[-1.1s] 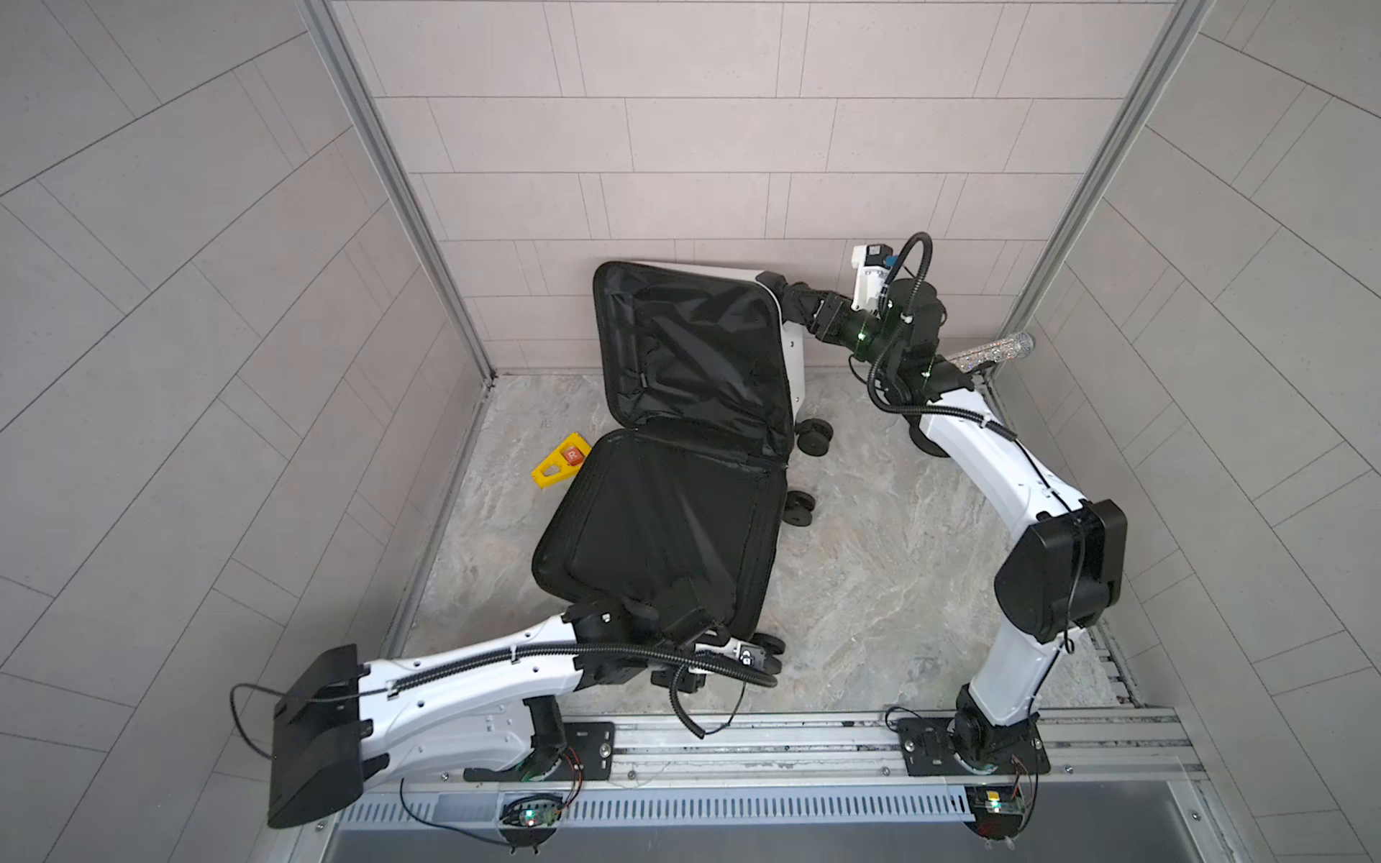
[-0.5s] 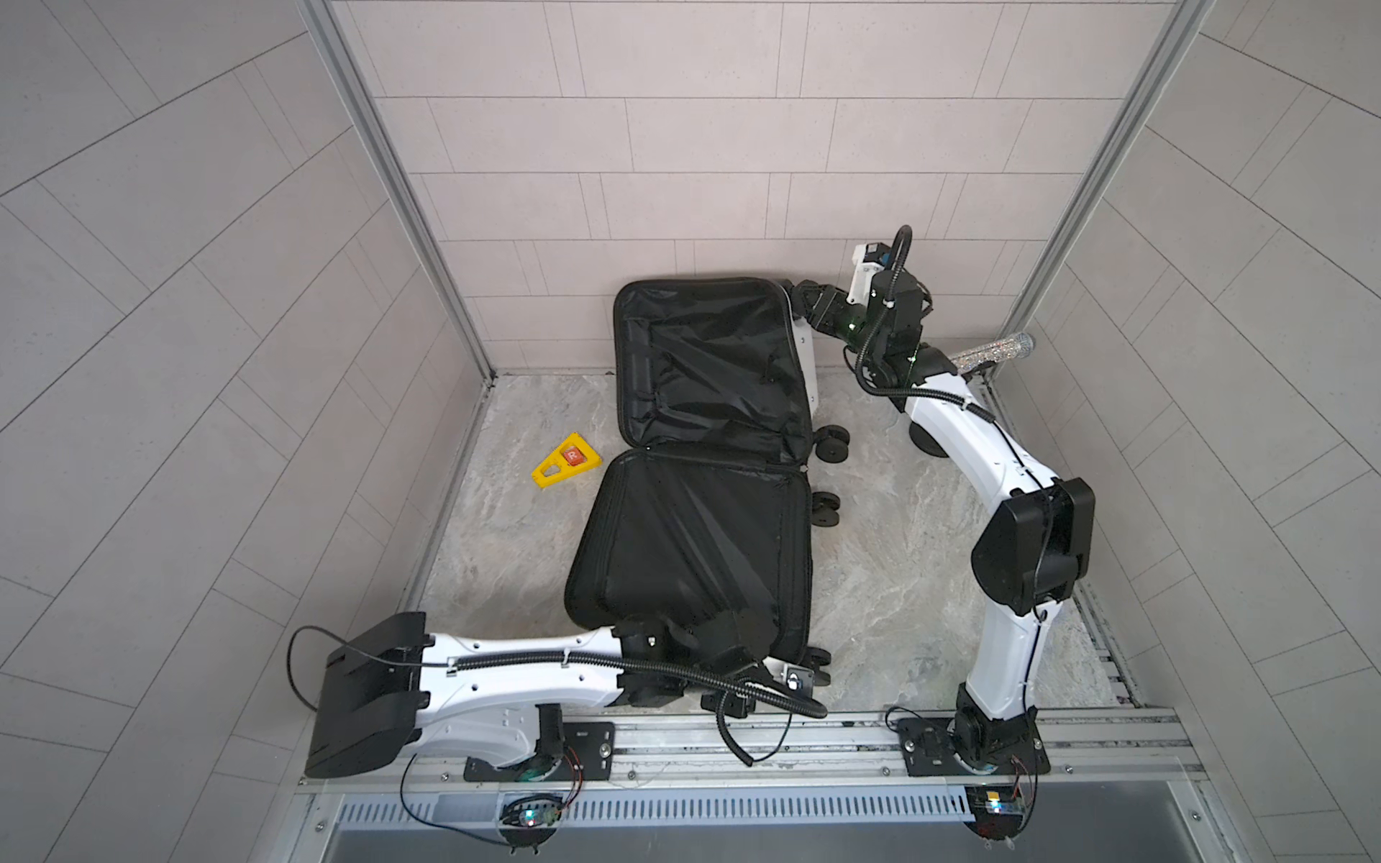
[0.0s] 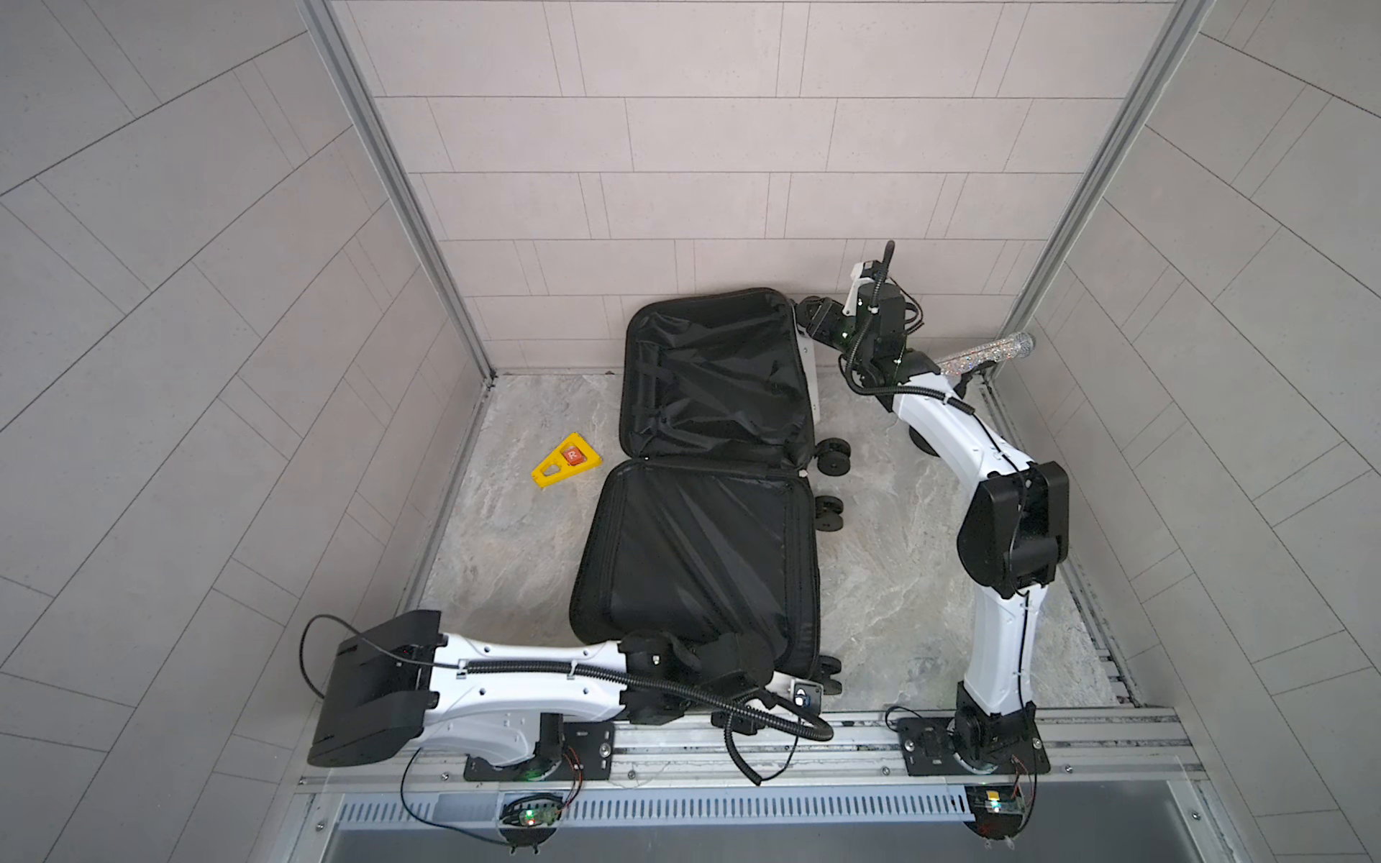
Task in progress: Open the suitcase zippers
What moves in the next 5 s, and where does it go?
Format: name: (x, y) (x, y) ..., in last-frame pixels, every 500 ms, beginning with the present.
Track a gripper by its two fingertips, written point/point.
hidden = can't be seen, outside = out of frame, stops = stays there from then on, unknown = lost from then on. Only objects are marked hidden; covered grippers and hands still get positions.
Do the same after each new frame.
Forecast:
black-lined wheeled suitcase: (710, 483) (712, 488) (714, 501) (717, 506) (719, 510) (723, 515) (729, 520) (721, 502) (717, 491) (733, 506) (748, 520)
left gripper: (803, 680)/(796, 699) (807, 682)/(801, 701) (816, 688)/(809, 708) (819, 692)/(812, 712) (822, 697)/(816, 716) (830, 694)/(824, 713) (844, 680)/(839, 699) (762, 605)/(752, 637) (688, 539)/(675, 579) (641, 504)/(642, 541) (603, 463)/(614, 498)
right gripper: (796, 304)/(798, 319) (801, 317)/(803, 332) (805, 337)/(807, 352) (812, 347)/(813, 362) (820, 356)/(819, 373) (826, 372)/(825, 391) (831, 397)/(831, 421) (833, 474)/(833, 491) (838, 539)/(838, 555) (854, 558)/(855, 590) (862, 551)/(865, 589)

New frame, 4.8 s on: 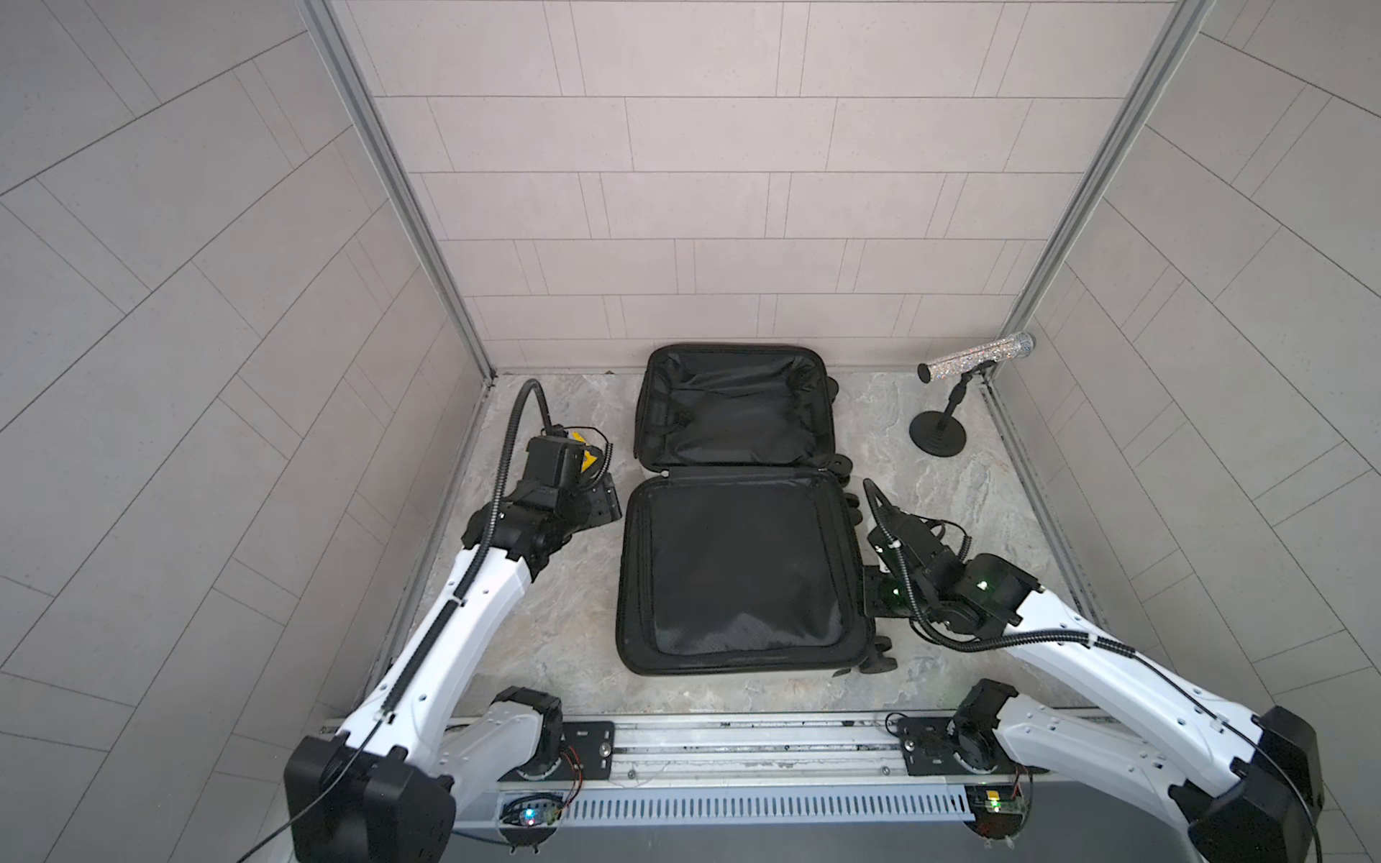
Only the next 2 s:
left gripper: (613, 483)/(621, 518) (561, 473)/(602, 488) (511, 492)/(596, 484) (520, 482)/(607, 483) (520, 495)/(600, 491)
right gripper: (863, 570)/(865, 611) (882, 527)/(882, 562) (911, 496)/(904, 529) (906, 491)/(899, 525) (899, 488)/(894, 522)

